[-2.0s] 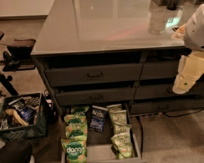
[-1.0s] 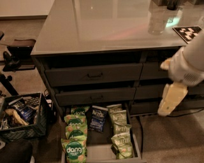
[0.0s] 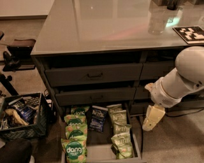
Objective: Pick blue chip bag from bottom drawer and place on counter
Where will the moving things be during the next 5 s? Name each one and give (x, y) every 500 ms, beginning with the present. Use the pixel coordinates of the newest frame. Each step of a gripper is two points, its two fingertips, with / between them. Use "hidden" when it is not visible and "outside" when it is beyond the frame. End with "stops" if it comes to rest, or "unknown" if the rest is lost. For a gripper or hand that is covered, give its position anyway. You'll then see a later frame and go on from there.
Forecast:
robot gripper: (146, 87)/(146, 129) (136, 91)/(135, 129) (123, 92)/(122, 124) (117, 93)/(116, 123) (115, 94)/(113, 123) (112, 96)/(110, 124) (105, 97)/(106, 125) (103, 100)/(105, 126) (104, 101)/(105, 125) (103, 102)/(104, 126) (103, 105)/(102, 128)

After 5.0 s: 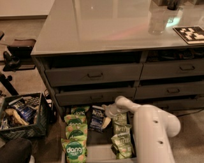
blue chip bag: (98, 119) (98, 119) (98, 119) (97, 119) (97, 119) (97, 118) (97, 118) (98, 116) (101, 112) (102, 117) (104, 122)
robot gripper: (103, 105)/(102, 128) (102, 108)/(102, 129) (100, 110)/(100, 130) (99, 112)/(99, 131) (98, 114)/(98, 130) (98, 115)/(99, 128) (98, 116)/(99, 126) (99, 113)/(100, 124) (101, 107)/(103, 119) (102, 113)/(105, 125) (104, 118)/(108, 132)

